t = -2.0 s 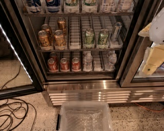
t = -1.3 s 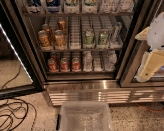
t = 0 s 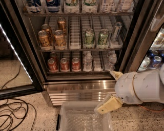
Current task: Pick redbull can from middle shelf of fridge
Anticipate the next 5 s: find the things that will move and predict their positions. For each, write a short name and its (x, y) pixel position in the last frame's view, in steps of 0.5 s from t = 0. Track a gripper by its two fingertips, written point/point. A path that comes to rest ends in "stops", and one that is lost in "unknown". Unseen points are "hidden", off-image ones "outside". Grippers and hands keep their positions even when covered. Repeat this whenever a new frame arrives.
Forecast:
robot gripper with yellow fingers: (96, 111)/(110, 72) (87, 103)/(106, 71) (83, 88)/(108, 63) (87, 78)/(116, 58) (89, 74)/(120, 56) (92, 71)/(123, 54) (90, 68)/(123, 52) (90, 63)/(120, 51) (98, 55)/(118, 49) (105, 48)/(118, 46) (107, 46)/(121, 44)

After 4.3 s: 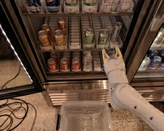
robot gripper with yellow fingers: (104, 49)/(117, 47) (106, 47)/(120, 44) (109, 44)/(124, 42) (112, 42)/(126, 40) (112, 41)/(126, 40) (113, 40)/(126, 39) (112, 39)/(127, 37) (112, 36)/(126, 34) (112, 34)/(125, 31) (112, 33)/(124, 31) (111, 33)/(124, 31)

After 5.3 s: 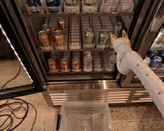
slim silver and blue Red Bull can: (116, 32) (116, 32) (116, 32) (116, 32) (116, 32) (117, 31) (117, 31) (117, 33) (115, 34) (111, 35) (108, 35)
robot gripper with yellow fingers: (111, 33)/(123, 30) (111, 33)/(123, 30) (111, 32)/(123, 29) (111, 31)/(123, 28) (112, 30)/(123, 27) (112, 29)/(123, 26) (112, 29)/(123, 26) (112, 30)/(123, 28) (109, 31)/(121, 29) (105, 31)/(118, 28) (101, 31)/(115, 27)

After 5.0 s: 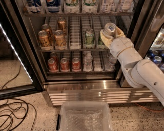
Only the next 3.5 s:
slim silver and blue Red Bull can: (108, 35) (110, 41) (111, 46) (110, 51) (105, 52) (100, 54) (94, 58) (89, 61)
robot gripper with yellow fingers: (101, 31)/(115, 27) (102, 38)/(115, 32) (103, 45)/(115, 37) (101, 50)/(113, 41) (96, 53)/(108, 42) (91, 55)/(102, 44) (84, 60)/(93, 47) (78, 64)/(86, 49)

